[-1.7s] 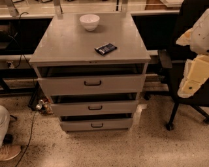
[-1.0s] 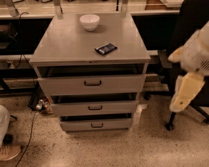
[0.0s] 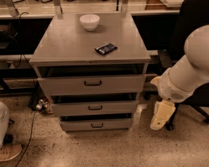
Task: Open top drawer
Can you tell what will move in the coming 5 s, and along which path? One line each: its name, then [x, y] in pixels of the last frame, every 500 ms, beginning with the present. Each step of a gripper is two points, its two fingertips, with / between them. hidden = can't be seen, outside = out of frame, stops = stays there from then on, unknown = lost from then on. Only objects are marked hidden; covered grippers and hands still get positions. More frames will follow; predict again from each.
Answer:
robot gripper: [151, 82]/[153, 128] [147, 82]/[146, 124] [144, 81]/[139, 121] [138, 81]/[135, 120] [132, 79]/[130, 116] [128, 76]/[127, 111] [125, 72]/[124, 106] [120, 70]/[120, 103] [114, 70]/[115, 102] [112, 72]/[113, 100] [113, 78]/[114, 96]

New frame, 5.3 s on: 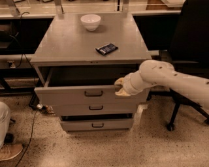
gray drawer with black handle: [93, 85] [92, 87] [92, 88] [92, 91] [92, 94] [91, 95] [91, 95] [92, 97] [91, 99] stops
robot gripper: [115, 83]/[116, 93] [117, 87]/[117, 95] [118, 88]/[118, 97] [120, 94]/[120, 103] [123, 99]/[123, 109] [122, 101]/[122, 111] [122, 101]/[122, 111] [125, 105]/[125, 114] [126, 109]/[125, 118] [126, 111]/[126, 120] [126, 111]/[126, 120]

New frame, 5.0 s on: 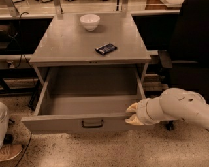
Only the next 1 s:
robot gripper: [126, 111]/[126, 120] [128, 107]/[126, 125] [131, 95]/[128, 138]

